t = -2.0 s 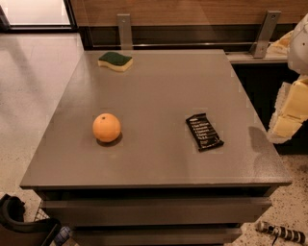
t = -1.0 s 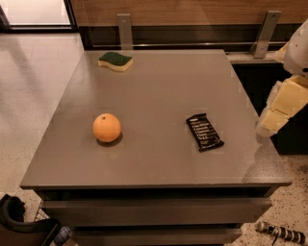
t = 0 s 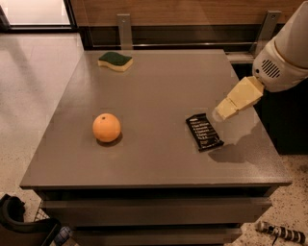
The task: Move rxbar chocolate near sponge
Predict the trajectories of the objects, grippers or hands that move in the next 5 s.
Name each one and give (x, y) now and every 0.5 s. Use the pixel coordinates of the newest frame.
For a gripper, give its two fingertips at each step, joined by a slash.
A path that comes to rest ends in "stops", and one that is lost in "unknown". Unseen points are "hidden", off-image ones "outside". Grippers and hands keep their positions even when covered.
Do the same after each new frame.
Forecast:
black rxbar chocolate bar: (205, 132) (205, 132) (205, 132) (205, 132) (205, 132) (205, 132) (205, 132) (205, 132) (205, 132) (204, 123) (202, 100)
robot gripper with yellow fingers: (217, 117)/(277, 86) (200, 116)/(270, 102) (190, 120)/(257, 106) (183, 131)/(247, 113) (183, 139)/(245, 119) (181, 144)/(241, 123) (181, 145)/(239, 124) (195, 137)/(216, 128) (195, 136)/(216, 128) (195, 128)/(215, 120) (193, 105)/(212, 96)

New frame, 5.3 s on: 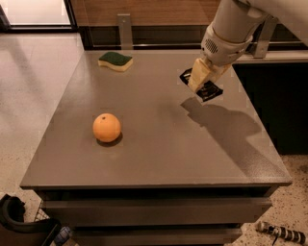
black rxbar chocolate bar: (201, 85) (184, 64) (167, 43) (154, 32) (151, 43) (148, 54) (148, 61) (149, 61) (151, 62) (151, 66) (151, 69)
robot gripper with yellow fingers: (192, 89)/(211, 81) (176, 68)/(194, 61) (160, 47)/(177, 42) (148, 37)/(165, 33) (144, 46)/(161, 42) (141, 55)/(157, 52) (141, 63)/(156, 59) (141, 63)/(157, 60) (144, 64)/(159, 61) (141, 61)/(169, 56) (138, 58)/(179, 52)

